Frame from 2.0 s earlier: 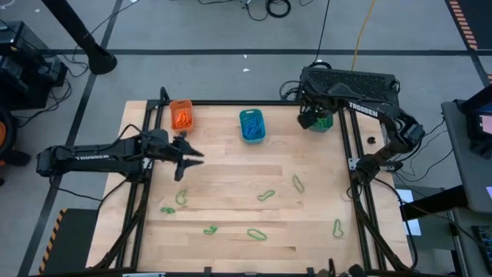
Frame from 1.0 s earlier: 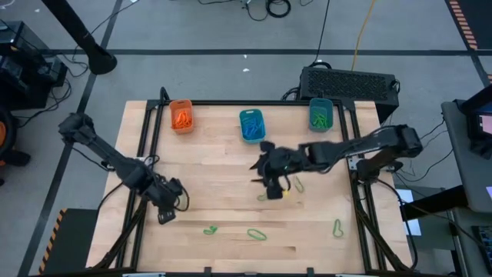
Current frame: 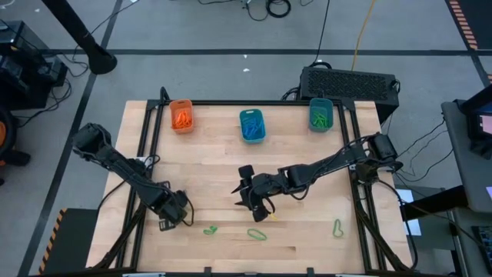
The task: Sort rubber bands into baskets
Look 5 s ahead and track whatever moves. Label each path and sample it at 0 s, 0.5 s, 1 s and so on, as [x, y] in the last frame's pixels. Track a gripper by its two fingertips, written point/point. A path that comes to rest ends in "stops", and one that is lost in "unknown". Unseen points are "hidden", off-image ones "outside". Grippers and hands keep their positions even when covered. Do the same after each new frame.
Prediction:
green rubber band: hidden hidden [208, 202] [218, 202] [221, 202] [224, 199] [237, 184] hidden hidden [320, 122] [320, 122]
robot's left gripper: [169, 207]/[169, 212] [178, 210]/[178, 210] [209, 202]/[209, 202] [221, 202]/[221, 202] [224, 205]/[224, 205] [223, 201]/[223, 206] [212, 183]/[213, 195] [193, 179]/[195, 190] [193, 180]/[196, 191] [192, 183]/[195, 193] [191, 187]/[193, 198]
robot's right gripper: [235, 203]/[232, 193] [235, 205]/[232, 195] [227, 207]/[223, 197] [220, 207]/[217, 197] [220, 205]/[218, 199] [221, 199]/[221, 199] [239, 175]/[239, 175] [282, 125]/[282, 125] [313, 109]/[313, 109] [318, 111]/[319, 111] [317, 112]/[323, 109]

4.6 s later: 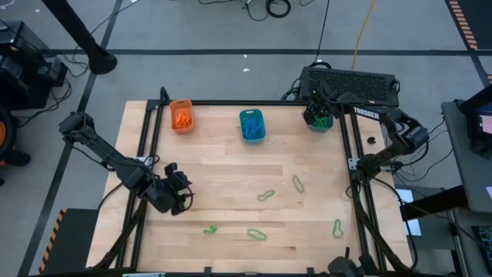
green rubber band: [210, 230] [210, 230] [210, 230] [210, 230] [210, 230] [211, 230] [216, 226] [226, 213] stops
robot's left gripper: [192, 184]/[194, 194] [190, 189]/[192, 199] [183, 199]/[185, 210] [204, 225]/[201, 236] [208, 228]/[205, 239] [206, 233]/[206, 234] [215, 228]/[214, 228] [223, 215]/[223, 215] stops
robot's right gripper: [318, 111]/[319, 110] [316, 110]/[322, 107] [283, 124]/[286, 119] [266, 174]/[266, 166] [259, 195]/[258, 187] [259, 196]/[258, 187] [250, 204]/[247, 196] [236, 218]/[233, 209] [231, 219]/[228, 210] [231, 218]/[229, 211] [230, 213]/[230, 212]

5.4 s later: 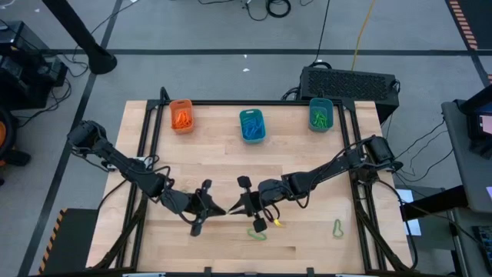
robot's left gripper: [226, 213]/[226, 214] [226, 214]/[225, 216] [227, 211]/[227, 212] [228, 211]/[227, 212] [223, 202]/[223, 212] [209, 195]/[211, 204] [209, 195]/[211, 204] [209, 196]/[210, 205] [206, 201]/[207, 210] [182, 202]/[184, 210] [182, 198]/[185, 206]
robot's right gripper: [230, 213]/[230, 211] [232, 216]/[228, 203] [229, 213]/[227, 205] [229, 208]/[229, 208] [242, 188]/[242, 188] [294, 134]/[294, 134] [318, 114]/[318, 114] [318, 117]/[320, 116] [314, 115]/[321, 110] [287, 130]/[289, 124] [281, 150]/[283, 142]

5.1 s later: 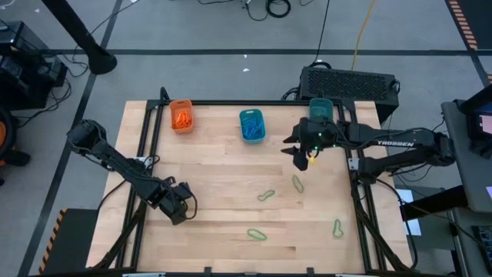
green rubber band: hidden hidden [208, 205] [221, 205] [229, 205] [229, 205] [236, 199] [268, 169] [301, 139] [321, 120] [321, 119]
robot's left gripper: [183, 199]/[185, 207] [185, 200]/[185, 201] [208, 211]/[208, 211] [226, 210]/[226, 210] [229, 211]/[229, 211] [229, 211]/[229, 211] [228, 202]/[227, 212] [221, 186]/[221, 196] [218, 158]/[220, 167] [215, 146]/[217, 155] [215, 148]/[217, 158]
robot's right gripper: [281, 151]/[283, 143] [276, 158]/[277, 150] [255, 190]/[253, 180] [241, 204]/[238, 194] [230, 208]/[228, 198] [229, 204]/[228, 203] [232, 201]/[232, 201] [269, 160]/[269, 160] [311, 115]/[311, 115] [321, 113]/[321, 113] [320, 113]/[325, 110]

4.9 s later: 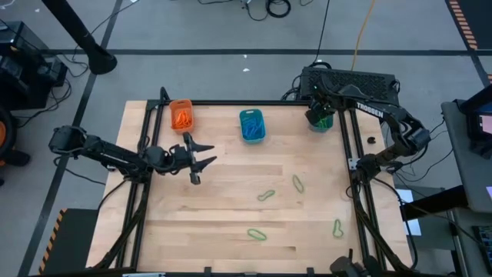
green rubber band: [266, 195] [266, 195] [266, 195] [266, 195] hidden hidden hidden hidden hidden [320, 121] [320, 121]
robot's right gripper: [320, 113]/[325, 110] [302, 125]/[309, 121] [281, 164]/[283, 157] [273, 195]/[270, 185] [260, 203]/[257, 194] [261, 203]/[259, 196] [260, 186]/[260, 186] [292, 143]/[292, 143] [314, 114]/[314, 114] [323, 109]/[323, 109] [322, 109]/[322, 109]

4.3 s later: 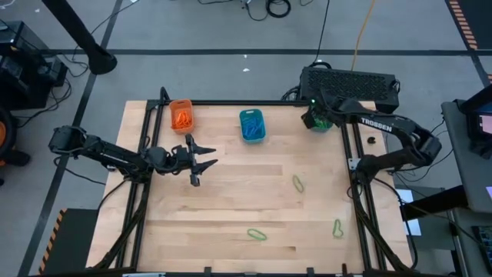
robot's left gripper: [217, 150]/[218, 160] [217, 151]/[218, 161] [217, 151]/[218, 161] [217, 151]/[218, 161] [217, 151]/[218, 161] [217, 153]/[218, 163] [224, 167]/[224, 177] [221, 190]/[217, 200] [222, 196]/[218, 206] [224, 199]/[220, 209] [224, 199]/[220, 209]
robot's right gripper: [319, 109]/[319, 109] [323, 111]/[323, 111] [321, 108]/[323, 107] [317, 109]/[324, 107] [288, 135]/[292, 131] [274, 191]/[273, 184] [271, 225]/[267, 217] [256, 236]/[252, 227] [251, 238]/[248, 230] [250, 235]/[250, 235] [256, 217]/[256, 217]

